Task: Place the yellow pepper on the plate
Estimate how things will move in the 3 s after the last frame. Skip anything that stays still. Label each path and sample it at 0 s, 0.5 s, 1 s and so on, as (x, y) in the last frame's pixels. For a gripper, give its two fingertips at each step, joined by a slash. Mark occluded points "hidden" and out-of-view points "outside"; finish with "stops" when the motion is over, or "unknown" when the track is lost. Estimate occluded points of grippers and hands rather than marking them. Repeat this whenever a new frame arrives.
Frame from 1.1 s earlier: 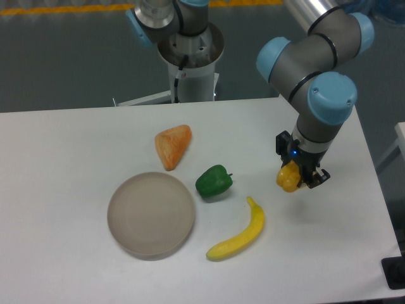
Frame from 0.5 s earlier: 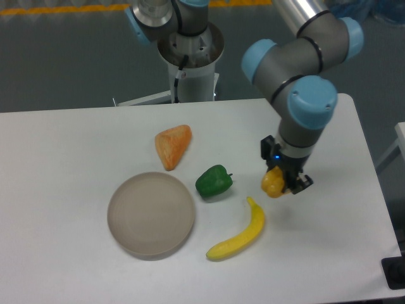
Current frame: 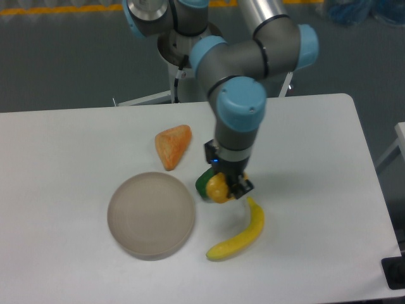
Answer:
yellow pepper: (223, 187) (164, 194) (147, 202) (141, 209) stops
gripper: (226, 185)/(225, 185) (160, 193)/(159, 192) (144, 196)/(143, 194) (158, 217)/(139, 189) (235, 208)/(210, 181) (298, 184)/(270, 159) (304, 169)/(279, 142)

